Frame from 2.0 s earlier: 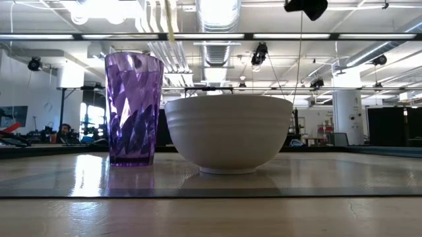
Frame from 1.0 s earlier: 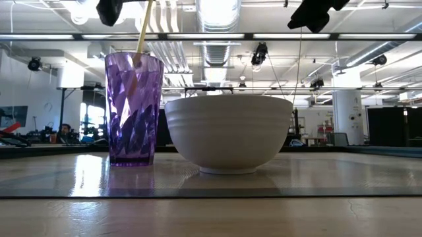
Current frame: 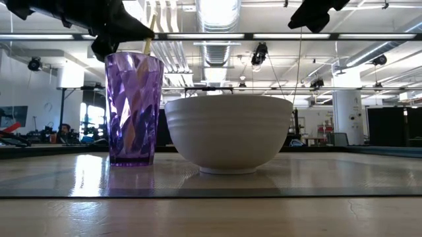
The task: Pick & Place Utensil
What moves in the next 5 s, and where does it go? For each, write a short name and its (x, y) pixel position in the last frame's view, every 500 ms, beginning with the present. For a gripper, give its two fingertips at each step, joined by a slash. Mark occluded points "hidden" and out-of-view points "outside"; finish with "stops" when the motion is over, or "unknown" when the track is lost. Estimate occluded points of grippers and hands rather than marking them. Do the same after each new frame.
gold knife: (140, 82) (140, 85) (139, 88) (139, 90) stops
robot's left gripper: (153, 31)/(153, 31) (151, 37)/(151, 37) (151, 38)/(151, 36) (150, 41)/(151, 31) (147, 37)/(149, 26) (142, 32)/(143, 23) (134, 13)/(136, 3) (141, 7)/outside (151, 9)/outside outside outside
robot's right gripper: (293, 22)/(291, 26) (293, 22)/(291, 26) (303, 32)/(301, 36) (329, 45)/(326, 50) (351, 51)/(346, 56) (350, 51)/(346, 56) (362, 47)/(356, 54) (408, 51)/(389, 65) outside/(421, 59) outside outside

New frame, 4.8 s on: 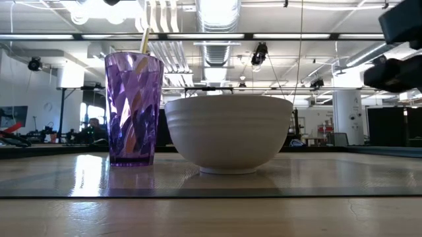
iridescent metal fork: hidden hidden hidden hidden hidden (375, 52) (340, 33) (316, 26) (306, 24) (299, 26) (289, 26)
robot's left gripper: outside outside outside outside outside outside (175, 3)/outside outside outside outside outside
robot's right gripper: outside outside outside outside outside (373, 51)/(373, 51) (329, 21)/(329, 21) outside (295, 1)/(295, 1) outside outside

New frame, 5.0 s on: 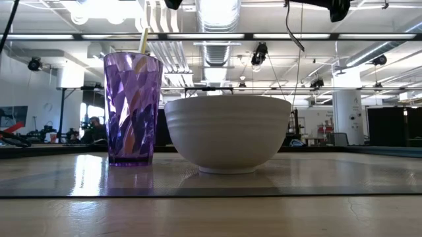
iridescent metal fork: (289, 26) (270, 26) (250, 26) (235, 26) (236, 26) (237, 26) (230, 29) (225, 31) (228, 29) (225, 32) (224, 33)
robot's right gripper: outside outside outside outside outside outside outside/(250, 5) outside outside outside outside

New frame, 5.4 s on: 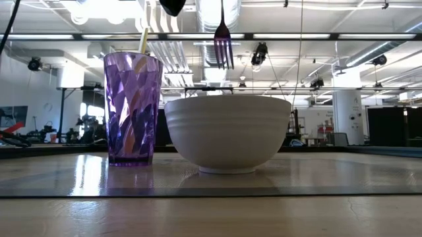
iridescent metal fork: (223, 34) (228, 38) (255, 37) (267, 36) (260, 41) (243, 52) (222, 73) (210, 89) (209, 98) (212, 107) (214, 115)
robot's left gripper: outside outside outside outside outside (200, 0)/outside outside stops
robot's right gripper: outside outside outside outside (250, 4)/(250, 4) (234, 21)/(234, 21) (211, 41)/(211, 41) (202, 61)/(202, 61) (199, 73)/(199, 73) (197, 82)/(197, 82) (199, 89)/(199, 90)

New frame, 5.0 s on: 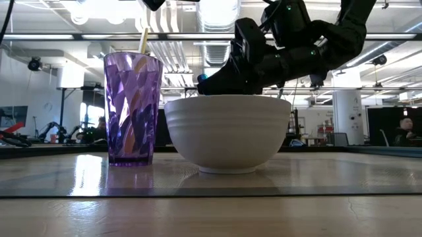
iridescent metal fork: (214, 115) (216, 117) (219, 121) (220, 124) hidden hidden hidden hidden hidden hidden hidden
robot's left gripper: outside outside outside outside outside outside outside outside outside outside (98, 22)/(98, 22)
robot's right gripper: (199, 89)/(199, 90) (200, 94)/(200, 95) (200, 94)/(200, 96) (200, 94)/(202, 99) (209, 79)/(211, 89) (245, 43)/(243, 54) outside outside outside outside (309, 17)/(309, 17)

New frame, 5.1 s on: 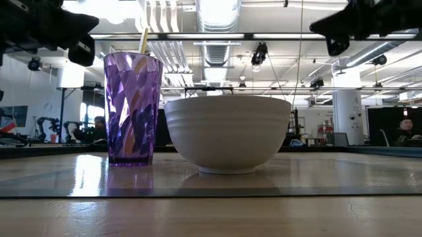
robot's left gripper: (98, 27)/(98, 27) (95, 35)/(95, 35) (96, 55)/(96, 55) (95, 59)/(95, 59) stops
robot's right gripper: (310, 26)/(310, 26) (316, 42)/(316, 42) (315, 27)/(315, 27) (316, 49)/(316, 49) (320, 59)/(320, 59) (320, 49)/(320, 49) (326, 52)/(326, 52) (325, 70)/(325, 70) (323, 78)/(323, 78) stops

